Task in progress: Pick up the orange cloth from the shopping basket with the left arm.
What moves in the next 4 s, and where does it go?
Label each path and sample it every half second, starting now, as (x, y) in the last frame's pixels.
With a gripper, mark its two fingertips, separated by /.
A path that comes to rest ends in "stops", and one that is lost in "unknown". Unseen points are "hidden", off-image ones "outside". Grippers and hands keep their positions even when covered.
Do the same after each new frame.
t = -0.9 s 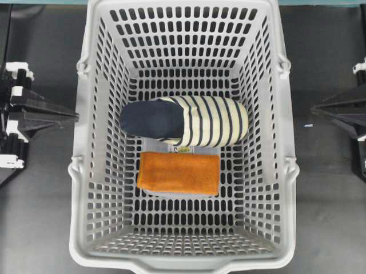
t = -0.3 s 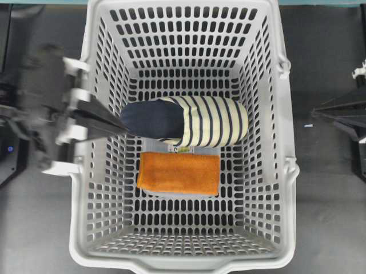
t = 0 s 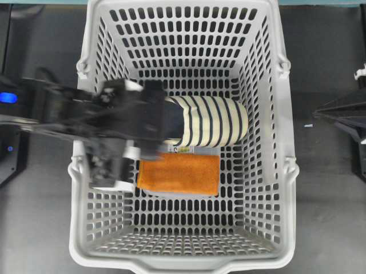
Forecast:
orange cloth: (178, 173) (178, 173) (178, 173) (177, 173) (175, 169) (171, 150) (169, 139) stops
robot's left gripper: (165, 145)/(164, 150) (191, 164)/(191, 169) (200, 154)/(194, 197) (192, 162)/(188, 195) (195, 169)/(193, 178) (207, 131)/(206, 143) (198, 126)/(196, 139) stops

